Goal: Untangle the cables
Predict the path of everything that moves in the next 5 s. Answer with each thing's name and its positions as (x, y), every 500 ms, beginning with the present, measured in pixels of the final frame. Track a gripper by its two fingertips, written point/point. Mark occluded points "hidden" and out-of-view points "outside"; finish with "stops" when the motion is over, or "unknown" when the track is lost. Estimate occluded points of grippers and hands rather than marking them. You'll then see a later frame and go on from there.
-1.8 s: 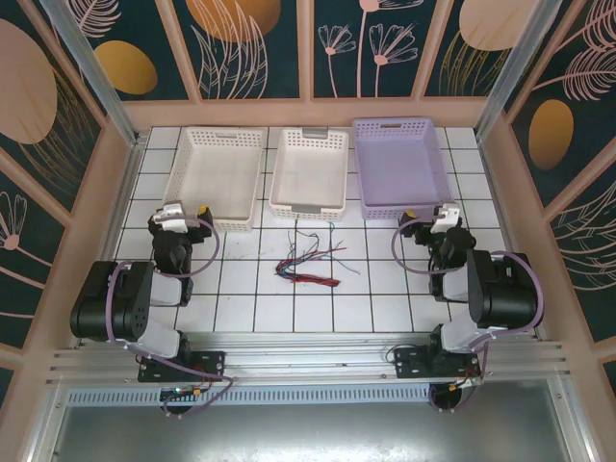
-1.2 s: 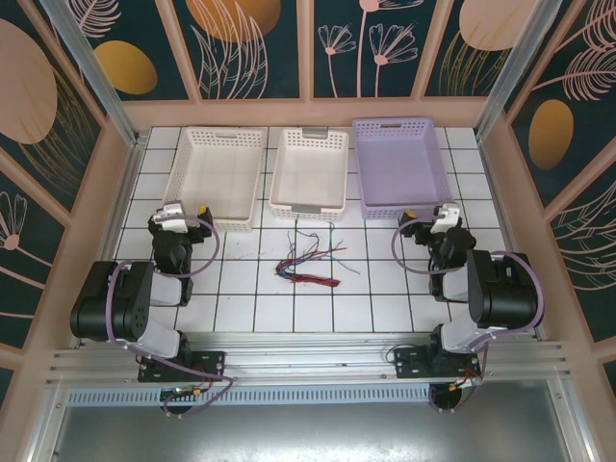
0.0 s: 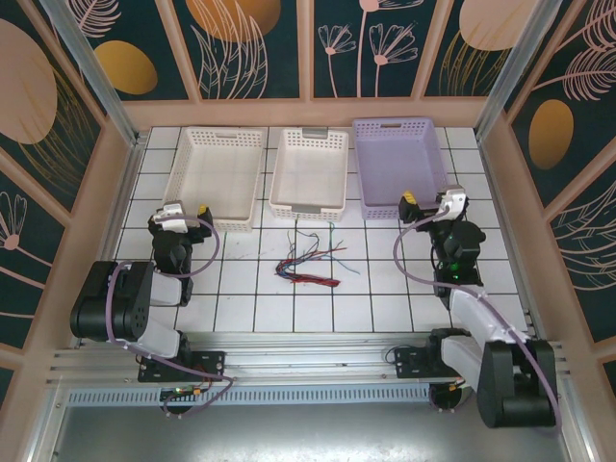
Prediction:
robot's left gripper: (166, 211)/(200, 206) (166, 211)/(200, 206) (166, 211)/(200, 206) (153, 203)/(189, 195) (148, 181)/(180, 166) (154, 212)/(182, 193) (164, 222)/(193, 205) (176, 229)/(204, 214) (179, 232)/(206, 218) stops
robot's right gripper: (409, 191)/(444, 188) (400, 176)/(432, 177) (389, 192)/(416, 198) (370, 196)/(399, 200) (365, 198)/(393, 201) (346, 207)/(374, 206) (320, 237)/(348, 233) (303, 267)/(328, 257) (310, 282)/(330, 269) (307, 285)/(326, 272) (302, 288)/(323, 272)

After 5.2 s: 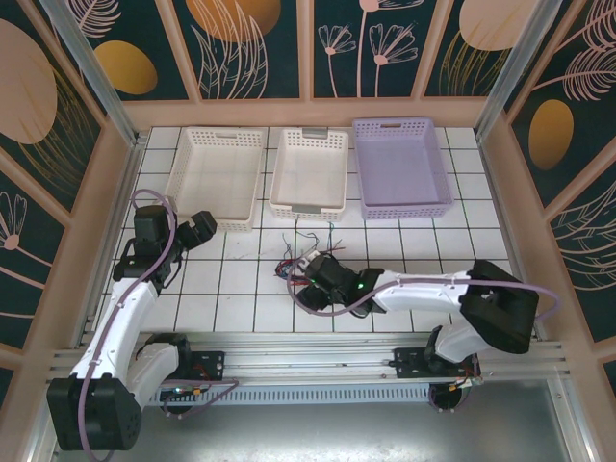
bundle of red, blue and black cables: (306, 264) (306, 263) (313, 257) (305, 233) (307, 239) (302, 246) (299, 250) (295, 253) (293, 254) (295, 252) (296, 247)
thin black cable: (301, 260) (301, 260) (308, 254) (303, 236) (303, 241) (298, 247) (297, 251) (292, 253) (291, 254) (291, 252) (289, 247)
robot's left gripper: (180, 233)/(208, 219) (181, 234)/(208, 220) (182, 234)/(209, 220) (199, 228)/(219, 215) (229, 237)/(241, 227) (273, 246)/(284, 248) (273, 246)/(289, 252) (279, 247)/(291, 252) (280, 244)/(288, 247) (278, 250)/(279, 250) (262, 238)/(262, 238)
robot's right gripper: (303, 294)/(324, 276) (299, 287)/(315, 269) (304, 277)/(306, 274) (299, 244)/(300, 243) (305, 239)/(305, 238) (301, 246)/(301, 245) (297, 252)/(296, 251) (293, 256)/(293, 256) (291, 259)/(290, 259) (294, 256)/(294, 256) (308, 250)/(308, 249)

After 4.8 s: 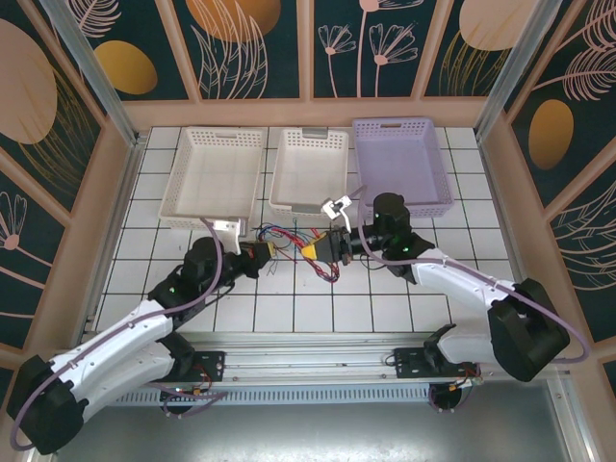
bundle of red, blue and black cables: (298, 248) (292, 246) (285, 243) (281, 241) (288, 248) (290, 251) (289, 251) (290, 250) (300, 246) (317, 238) (327, 234)
thin black cable: (292, 248) (285, 246) (279, 243) (276, 241) (283, 247) (285, 250) (285, 250) (285, 250) (293, 247) (309, 240) (316, 237)
robot's left gripper: (270, 243)/(270, 243) (256, 242)/(256, 242) (249, 246)/(249, 246) (247, 245)/(247, 245) (255, 249)/(255, 249) (259, 254)/(259, 254) (261, 255)/(262, 255) (263, 255)/(263, 255) (265, 254)/(265, 254) (272, 253)/(273, 254) (262, 249)/(275, 255)
robot's right gripper: (304, 251)/(304, 251) (315, 253)/(316, 252) (321, 254)/(323, 253) (322, 260)/(331, 256) (309, 274)/(324, 265) (306, 261)/(323, 252) (302, 265)/(318, 255) (302, 258)/(307, 255) (324, 242)/(325, 242) (347, 240)/(348, 240) (362, 236)/(363, 236)

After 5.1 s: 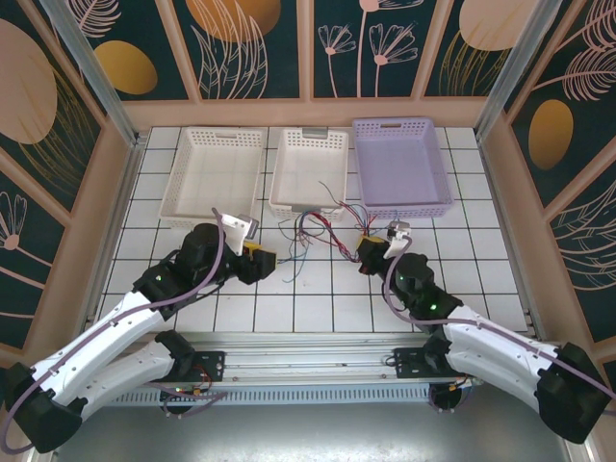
bundle of red, blue and black cables: (329, 233) (325, 240) (317, 251) (319, 244) (322, 239) (312, 245) (306, 251) (305, 254) stops
thin black cable: (317, 237) (315, 243) (308, 253) (309, 249) (310, 246) (303, 249) (299, 251) stops
robot's left gripper: (261, 249)/(276, 255) (266, 246)/(286, 252) (272, 246)/(293, 253) (282, 252)/(293, 257) (283, 252)/(284, 253) (283, 253)/(284, 253) (273, 247)/(274, 248) (274, 252)/(275, 253) stops
robot's right gripper: (362, 237)/(362, 237) (355, 239)/(355, 238) (345, 242)/(345, 241) (348, 229)/(348, 229) (372, 221)/(372, 221) (378, 232)/(378, 232) (389, 227)/(399, 236) (357, 237)/(371, 245) (330, 242)/(344, 245) (320, 236)/(335, 236) (324, 230)/(324, 230)

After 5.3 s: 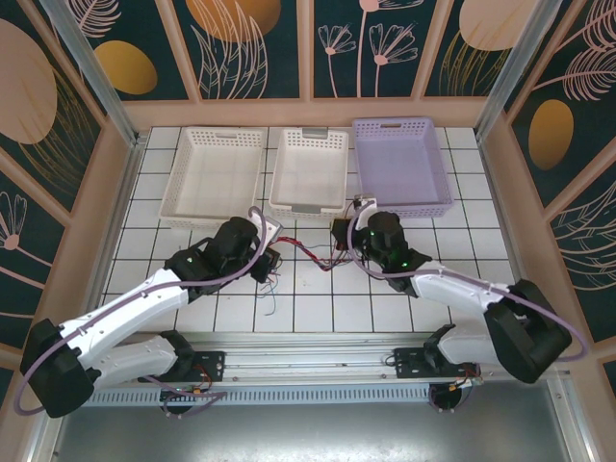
bundle of red, blue and black cables: (308, 256) (314, 255) (323, 267) (336, 257) (336, 234) (337, 227) (338, 226) (338, 226) (337, 225) stops
thin black cable: (302, 255) (307, 255) (317, 270) (329, 263) (331, 240) (331, 233) (332, 232) (332, 232) (332, 231) (328, 230) (319, 235)
robot's left gripper: (275, 253)/(276, 253) (276, 252)/(277, 252) (277, 255)/(288, 264) (294, 269)/(307, 278) (321, 290)/(332, 302) (296, 278)/(312, 286) (306, 270)/(320, 276) (316, 273)/(330, 278) (322, 272)/(327, 274) (319, 271)/(319, 271) (290, 268)/(290, 268)
robot's right gripper: (334, 220)/(334, 220) (350, 214)/(350, 214) (362, 206)/(362, 206) (362, 187)/(363, 187) (358, 161)/(359, 161) (359, 152)/(359, 152) (357, 154)/(357, 154) (356, 154)/(356, 154) (357, 153)/(357, 153) (361, 152)/(362, 152) (407, 163)/(408, 163)

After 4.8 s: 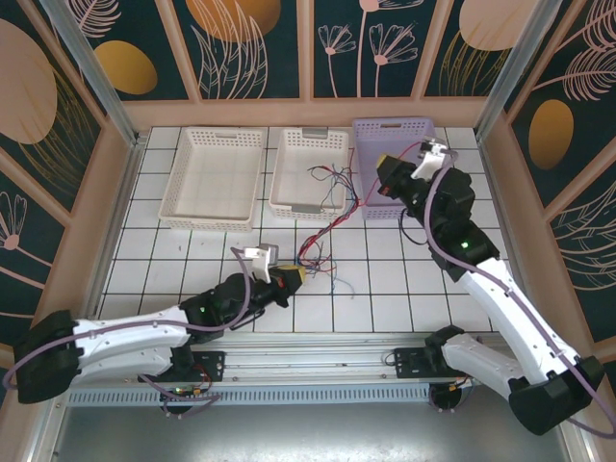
bundle of red, blue and black cables: (332, 221) (336, 230) (348, 239) (354, 253) (358, 266) (357, 269) (355, 269) stops
thin black cable: (323, 231) (309, 239) (282, 241) (246, 235) (197, 218) (166, 182) (169, 159) (198, 158) (228, 157) (239, 166) (220, 117)
robot's left gripper: (303, 269)/(303, 269) (267, 263)/(267, 263) (227, 251)/(227, 251) (188, 238)/(188, 238) (152, 210)/(152, 210) (109, 169)/(109, 169) (152, 151)/(152, 151) (197, 133)/(197, 133) (197, 112)/(197, 112) (200, 118)/(200, 118) (173, 75)/(173, 75)
robot's right gripper: (383, 156)/(384, 156) (427, 174)/(427, 174) (436, 189)/(436, 189) (437, 216)/(437, 216) (445, 237)/(445, 237) (443, 241)/(444, 241) (433, 231)/(433, 231) (427, 226)/(427, 226) (423, 225)/(423, 225) stops

